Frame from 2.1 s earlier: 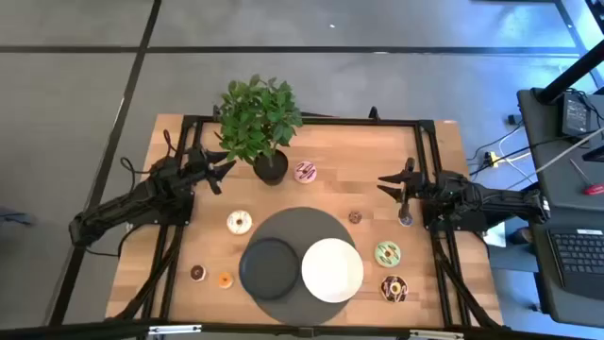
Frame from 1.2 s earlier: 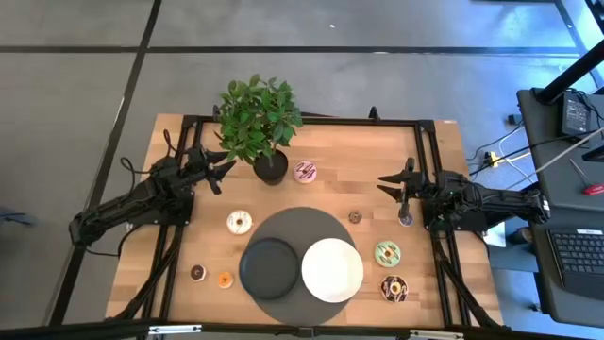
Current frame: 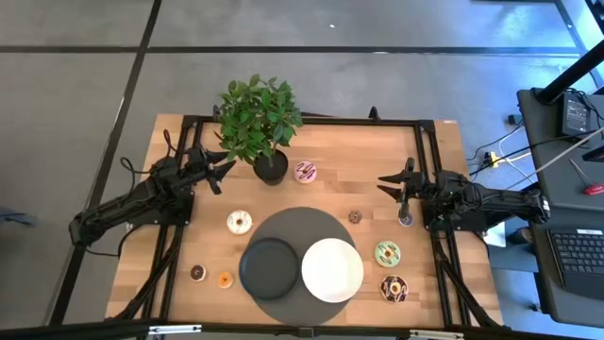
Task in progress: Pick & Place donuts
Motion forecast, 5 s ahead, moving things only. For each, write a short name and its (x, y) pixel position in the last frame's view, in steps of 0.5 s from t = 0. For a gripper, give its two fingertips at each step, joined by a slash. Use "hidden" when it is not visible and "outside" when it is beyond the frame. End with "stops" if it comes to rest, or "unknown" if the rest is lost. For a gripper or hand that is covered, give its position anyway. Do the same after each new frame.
robot's left gripper: (232, 154)/(236, 161) (232, 154)/(236, 161) (232, 154)/(236, 161) (232, 153)/(235, 161) (241, 171)/(241, 179) (245, 180)/(246, 187) stops
robot's right gripper: (377, 186)/(378, 179) (377, 186)/(378, 179) (377, 187)/(378, 181) (376, 195)/(377, 180) (376, 194)/(378, 179) (376, 187)/(380, 172) (380, 191)/(380, 176) (380, 213)/(380, 201) (394, 247)/(392, 236) (387, 252)/(386, 241) (387, 250)/(386, 244)

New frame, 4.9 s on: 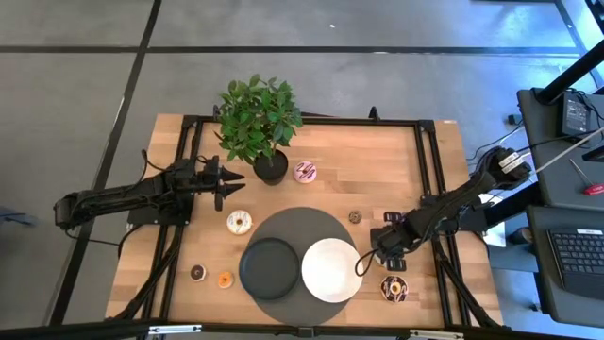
green frosted donut: (387, 254) hidden hidden hidden (331, 252) stops
robot's right gripper: (386, 251)/(385, 243) (361, 248)/(361, 246) (334, 251)/(334, 248) (334, 252)/(333, 248) (334, 253)/(332, 243) (372, 263)/(371, 252) (392, 286)/(390, 274) (395, 285)/(394, 276) (369, 274)/(369, 272) (339, 271)/(338, 267) (335, 282)/(334, 278)

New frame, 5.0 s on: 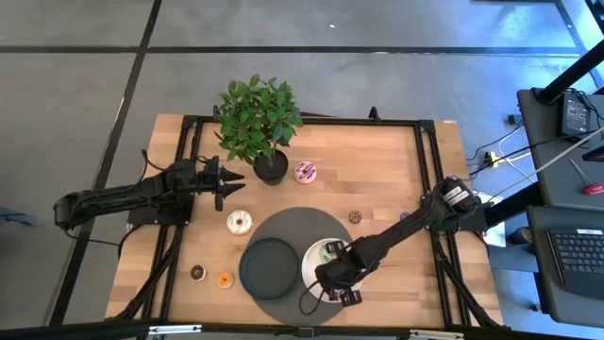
robot's left gripper: (245, 178)/(246, 185) (245, 178)/(246, 185) (245, 175)/(246, 181) (245, 171)/(246, 177) (246, 176)/(246, 186) (240, 198)/(240, 208) (208, 242)/(212, 250) (201, 266)/(204, 274) (193, 269)/(195, 275) stops
robot's right gripper: (335, 282)/(334, 278) (337, 279)/(334, 268) (362, 258)/(361, 246) (368, 227)/(369, 216) (366, 222)/(368, 212) (363, 210)/(367, 201) stops

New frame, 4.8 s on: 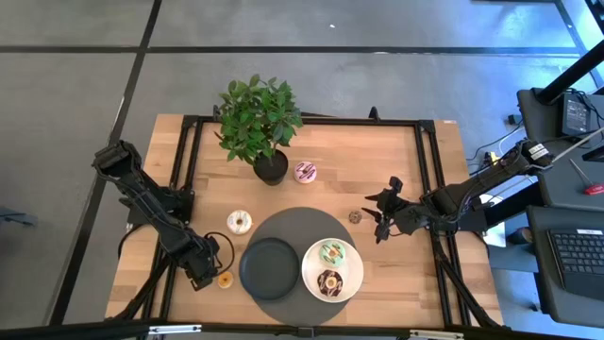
robot's left gripper: (194, 268)/(196, 272) (195, 272)/(196, 272) (243, 255)/(243, 255) (268, 256)/(268, 256) (267, 255)/(267, 255) (265, 256)/(265, 257) (261, 254)/(262, 258) (229, 261)/(234, 268) (222, 267)/(231, 276) (212, 267)/(222, 275) (217, 272)/(225, 279)

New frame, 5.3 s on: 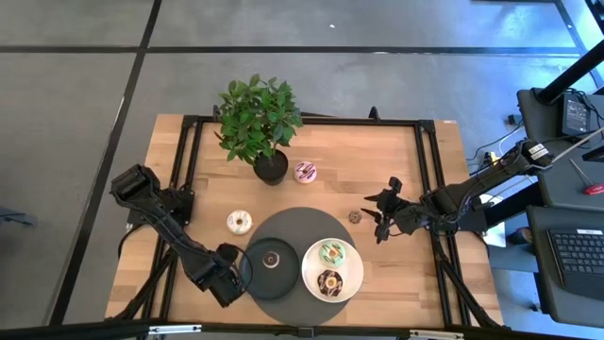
robot's left gripper: (219, 274)/(225, 279) (216, 281)/(217, 282) (249, 272)/(249, 273) (257, 266)/(258, 266) (255, 267)/(255, 268) (257, 265)/(257, 265) (256, 264)/(257, 265) (255, 264)/(256, 265) (254, 262)/(257, 267) (264, 247)/(267, 253) (273, 228)/(276, 234)

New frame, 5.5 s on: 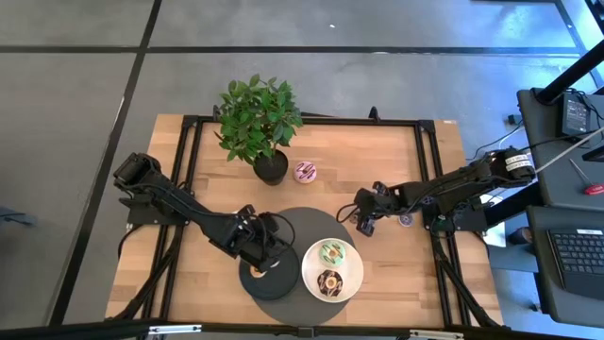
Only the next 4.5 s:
small brown sprinkled donut: (355, 216) (355, 217) (332, 220) (303, 224) (297, 225) hidden hidden hidden hidden hidden
robot's left gripper: (273, 228)/(277, 234) (273, 228)/(276, 234) (273, 228)/(277, 234) (275, 225)/(279, 230) (279, 221)/(282, 226) (299, 212)/(302, 216) stops
robot's right gripper: (357, 215)/(360, 208) (358, 214)/(358, 214) (325, 209)/(325, 209) (302, 221)/(302, 221) (304, 223)/(304, 217) (340, 213)/(341, 206) (347, 207)/(348, 201) stops

